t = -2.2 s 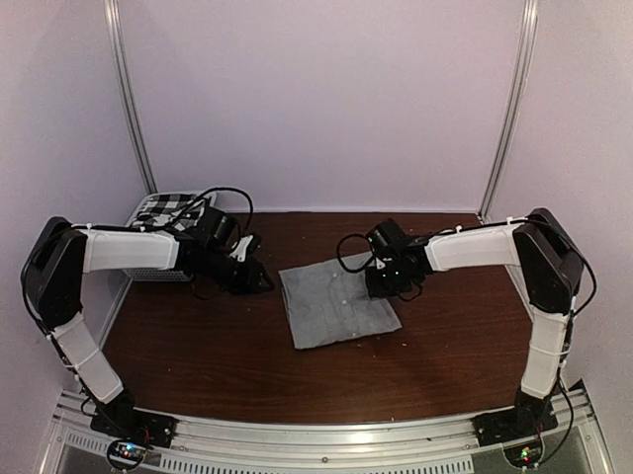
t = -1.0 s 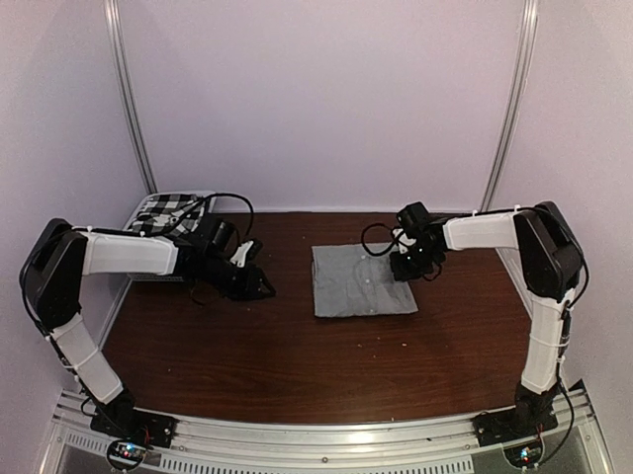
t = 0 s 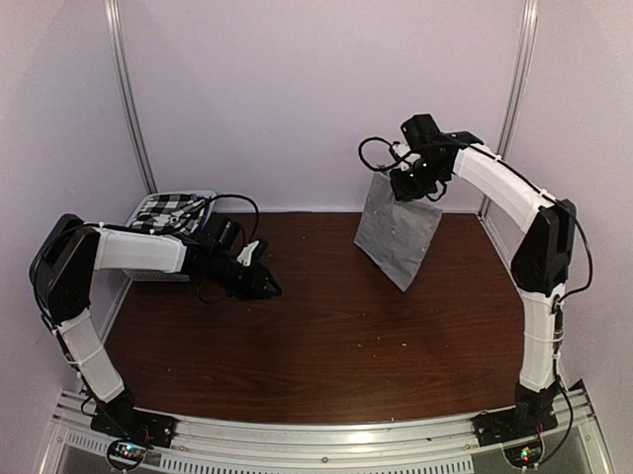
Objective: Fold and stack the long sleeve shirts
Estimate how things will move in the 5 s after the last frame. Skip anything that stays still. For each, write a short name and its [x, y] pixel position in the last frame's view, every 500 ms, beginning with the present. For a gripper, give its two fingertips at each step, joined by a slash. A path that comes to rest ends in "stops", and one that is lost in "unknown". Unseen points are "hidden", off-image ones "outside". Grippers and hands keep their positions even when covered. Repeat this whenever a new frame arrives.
grey folded button-up shirt: [398, 229] [295, 277] [294, 277] [294, 277] [303, 288] [321, 308] [322, 310] [323, 311] [326, 314] stops
robot's left gripper: [271, 295]/[280, 293] [262, 301]/[273, 297] [244, 291]/[256, 286] [236, 297]/[250, 291] [251, 285]/[265, 280] [273, 279]/[285, 276] [270, 282]/[281, 281] [267, 296]/[273, 295] [271, 310]/[271, 310] [258, 302]/[265, 301] [276, 292]/[286, 291]
robot's right gripper: [394, 198]/[396, 197] [294, 292]/[312, 286] [338, 225]/[357, 224] [323, 243]/[341, 240] [341, 269]/[357, 266] [354, 334]/[376, 333] [372, 297]/[392, 301] [369, 302]/[381, 304] [375, 302]/[376, 302] [374, 296]/[375, 296] [373, 294]/[374, 294]

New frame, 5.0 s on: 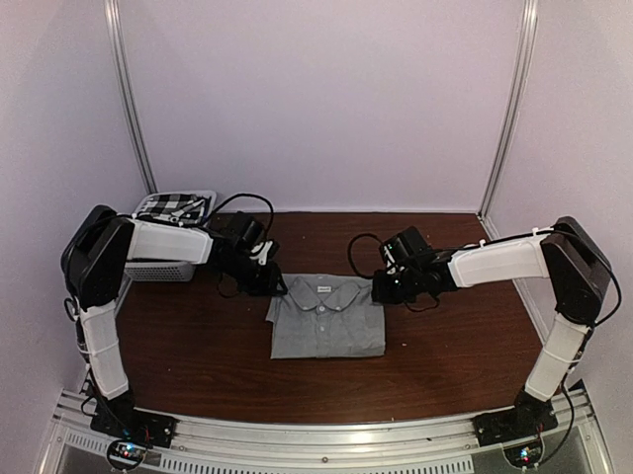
grey folded button-up shirt: [327, 317] [327, 313] [326, 309] [325, 304] [323, 301] [323, 301] [323, 301] [323, 301] [323, 301] [357, 309] [400, 318]
robot's left gripper: [276, 293]/[286, 292] [285, 292]/[287, 292] [284, 276]/[284, 276] [280, 279]/[280, 279] [280, 278]/[280, 278] [280, 278]/[280, 278] [271, 268]/[287, 265] [257, 270]/[273, 268] [255, 270]/[271, 268] [258, 278]/[273, 276] [260, 278]/[274, 275]
robot's right gripper: [373, 294]/[374, 294] [372, 291]/[372, 291] [371, 283]/[372, 283] [369, 283]/[373, 283] [362, 265]/[375, 265] [354, 330]/[364, 329] [366, 299]/[387, 301] [366, 292]/[385, 294] [358, 298]/[370, 299] [388, 306]/[388, 306] [465, 305]/[479, 306]

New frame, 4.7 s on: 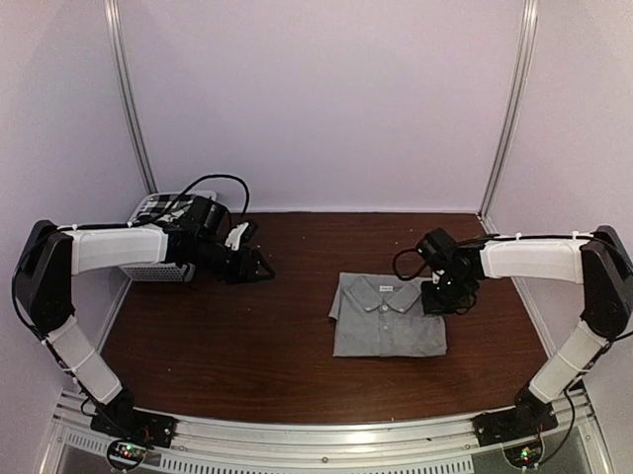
grey folded button-up shirt: [389, 317] [410, 318] [419, 319] [423, 322] [445, 330] [469, 329] [481, 327] stops
robot's left gripper: [259, 278]/[273, 276] [260, 278]/[274, 275] [259, 280]/[273, 277] [258, 283]/[272, 280] [258, 286]/[273, 284] [258, 290]/[273, 287] [259, 291]/[274, 288] [259, 280]/[276, 277] [271, 251]/[297, 248] [256, 223]/[287, 220] [243, 212]/[275, 208]
robot's right gripper: [435, 309]/[436, 309] [448, 286]/[468, 288] [348, 284]/[367, 286] [343, 301]/[360, 304] [375, 314]/[393, 318] [407, 324]/[425, 329] [411, 308]/[429, 313] [400, 290]/[425, 295] [390, 240]/[423, 247] [394, 207]/[428, 212] [405, 196]/[440, 201]

